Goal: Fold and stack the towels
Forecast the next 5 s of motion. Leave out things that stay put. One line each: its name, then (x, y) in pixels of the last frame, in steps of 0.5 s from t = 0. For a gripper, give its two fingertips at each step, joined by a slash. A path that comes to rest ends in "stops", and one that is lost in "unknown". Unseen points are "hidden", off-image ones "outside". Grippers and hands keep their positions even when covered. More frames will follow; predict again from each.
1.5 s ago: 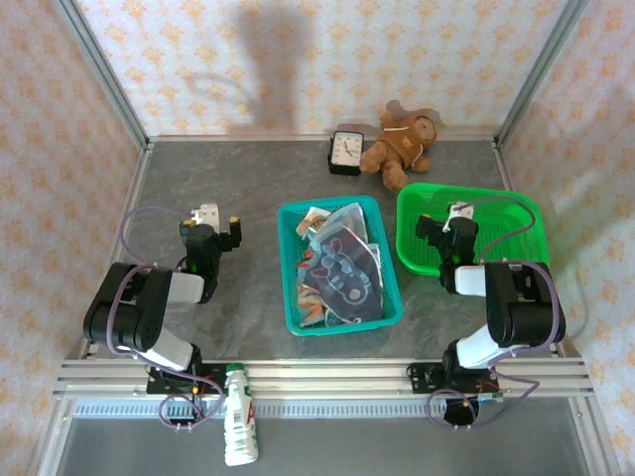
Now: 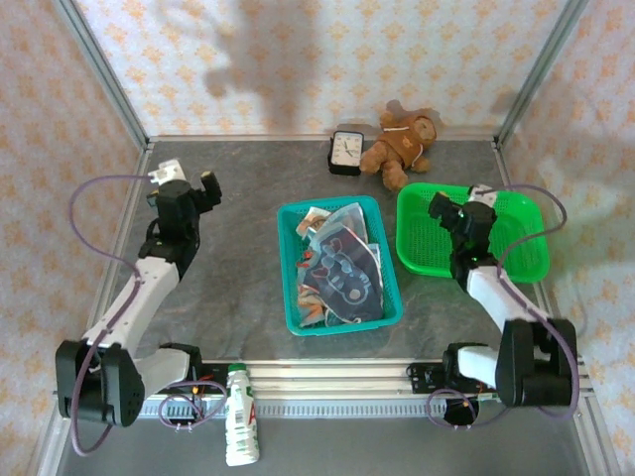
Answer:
teal plastic basket: (338, 265) (338, 265) (338, 265) (307, 250) (255, 226) (201, 202) (187, 196) stops
blue HELLO towel: (343, 276) (343, 276) (343, 276) (313, 261) (262, 237) (214, 209) (200, 203) (199, 202) (208, 195) (231, 179) (256, 168)
robot's left gripper: (167, 189)/(204, 177) (238, 208)/(275, 205) (318, 262)/(347, 267) (326, 277)/(345, 279) (247, 240)/(266, 239) (176, 214)/(195, 210) (174, 211)/(200, 202) (184, 200)/(199, 195) (184, 187)/(184, 187) (195, 117)/(195, 117) (272, 104)/(273, 104)
robot's right gripper: (444, 196)/(478, 209) (449, 187)/(479, 206) (447, 194)/(477, 214) (443, 196)/(474, 215) (441, 196)/(471, 215) (438, 198)/(467, 216) (435, 198)/(464, 217) (429, 199)/(459, 216) (428, 196)/(457, 213) (420, 183)/(450, 200) (421, 181)/(450, 198)

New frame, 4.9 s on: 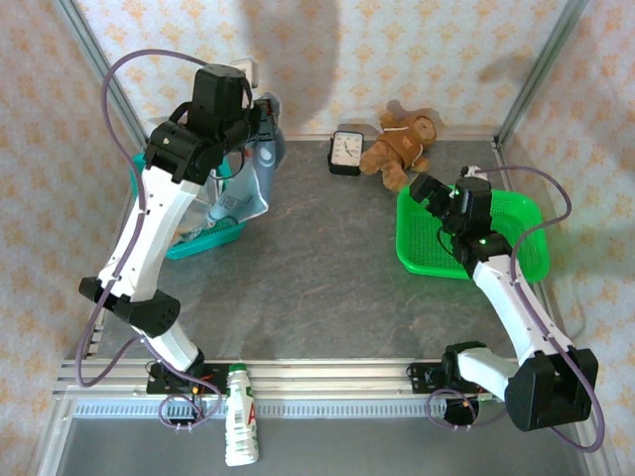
blue HELLO towel: (249, 167) (284, 175) (319, 183) (334, 191) (319, 198) (307, 203) (307, 203) (306, 203) (304, 206) (302, 209) (300, 211)
robot's left gripper: (264, 112)/(264, 112) (286, 89)/(286, 89) (328, 119)/(328, 119) (323, 137)/(323, 137) (277, 149)/(302, 147) (256, 194)/(291, 189) (291, 253)/(307, 254) (312, 268)/(322, 272) (320, 272)/(320, 272) (294, 250)/(295, 250) (277, 256)/(277, 256)
robot's right gripper: (421, 181)/(450, 198) (423, 179)/(453, 196) (423, 183)/(453, 200) (418, 185)/(448, 201) (411, 187)/(441, 202) (380, 203)/(410, 210) (357, 226)/(380, 230) (358, 226)/(382, 230) (359, 227)/(383, 232) (351, 239)/(365, 241) (344, 255)/(358, 257)

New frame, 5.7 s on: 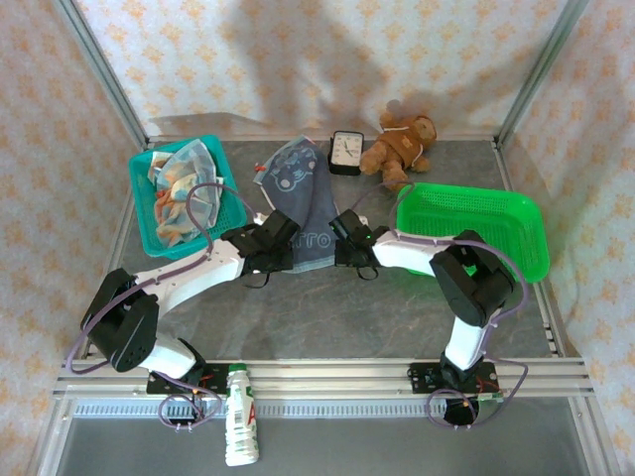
blue HELLO towel: (300, 211) (300, 192) (301, 164) (304, 144) (309, 142) (312, 172) (312, 187) (312, 202) (312, 217) (313, 229) (312, 231)
robot's left gripper: (278, 258)/(279, 258) (275, 201)/(275, 201) (250, 106)/(250, 106) (253, 72)/(253, 72) (257, 88)/(257, 88) (256, 143)/(256, 143) (257, 155)/(257, 155) (269, 141)/(270, 141) (279, 155)/(279, 155) (268, 201)/(268, 201) (272, 234)/(272, 234)
robot's right gripper: (348, 255)/(349, 255) (344, 208)/(344, 208) (362, 109)/(362, 109) (362, 69)/(362, 69) (360, 81)/(360, 81) (369, 130)/(369, 130) (372, 138)/(372, 138) (343, 126)/(343, 126) (338, 150)/(338, 150) (348, 181)/(348, 181) (352, 211)/(352, 211)

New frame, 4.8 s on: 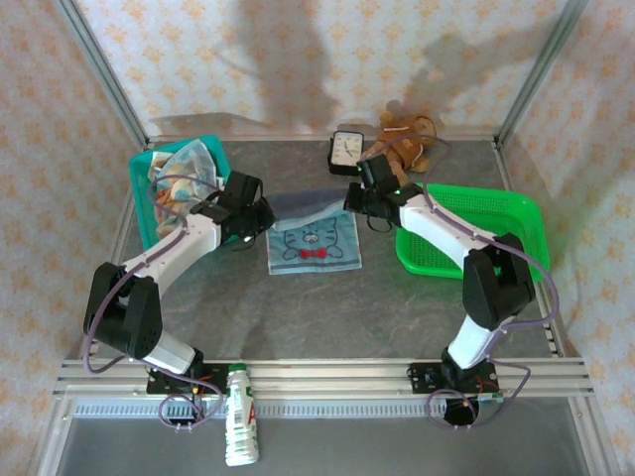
robot's left gripper: (268, 220)/(268, 220) (269, 243)/(270, 243) (271, 244)/(271, 244) (274, 268)/(274, 268) (274, 264)/(274, 264) (269, 264)/(270, 263) (266, 268)/(271, 265) (256, 271)/(269, 265) (265, 275)/(267, 274) stops
robot's right gripper: (353, 199)/(353, 199) (354, 225)/(354, 225) (356, 229)/(357, 229) (361, 253)/(362, 253) (358, 254)/(359, 254) (356, 254)/(357, 254) (352, 263)/(358, 265) (356, 263)/(368, 266) (356, 266)/(367, 269) (361, 277)/(364, 278) (357, 273)/(357, 273)

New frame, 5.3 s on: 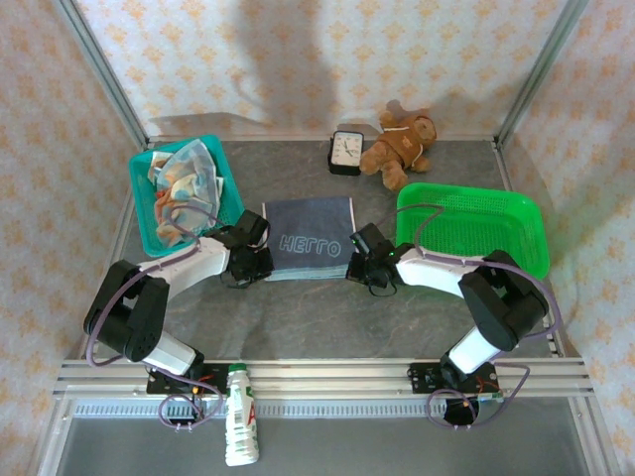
blue HELLO towel: (310, 239) (309, 239) (309, 240) (309, 240) (311, 246) (317, 260) (320, 269) stops
robot's left gripper: (265, 274)/(265, 274) (263, 274)/(263, 274) (263, 278)/(263, 278) (261, 265)/(271, 261) (281, 249)/(281, 249) (289, 276)/(289, 276) (283, 243)/(285, 243) (276, 238)/(278, 238) (269, 236)/(271, 236) (266, 232)/(276, 230) (267, 232)/(275, 230)
robot's right gripper: (356, 274)/(356, 274) (357, 273)/(357, 273) (353, 262)/(361, 264) (349, 251)/(350, 251) (341, 249)/(341, 249) (356, 277)/(356, 277) (357, 252)/(357, 252) (360, 234)/(360, 234) (360, 232)/(360, 233) (359, 222)/(366, 224) (358, 220)/(365, 222)

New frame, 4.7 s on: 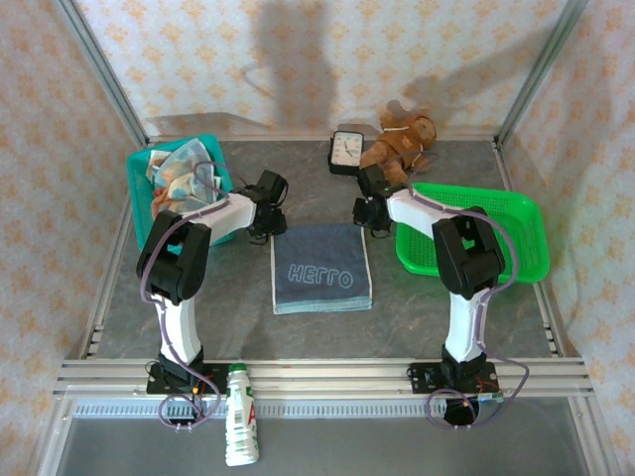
blue HELLO towel: (320, 269) (320, 269) (320, 269) (319, 269) (319, 269) (318, 270) (317, 271) (317, 280) (319, 287) stops
robot's left gripper: (267, 231)/(276, 229) (267, 232)/(275, 230) (268, 232)/(275, 230) (268, 232)/(274, 231) (268, 232)/(274, 231) (272, 231)/(272, 231) (269, 228)/(269, 228) (267, 248)/(267, 248) (262, 280)/(277, 277) (262, 280)/(274, 276) (267, 284)/(274, 282)
robot's right gripper: (361, 220)/(368, 222) (358, 222)/(365, 224) (360, 223)/(364, 224) (359, 223)/(364, 225) (354, 225)/(360, 227) (357, 226)/(357, 226) (362, 224)/(362, 224) (362, 243)/(362, 243) (356, 264)/(369, 266) (356, 259)/(366, 261) (360, 263)/(368, 265)

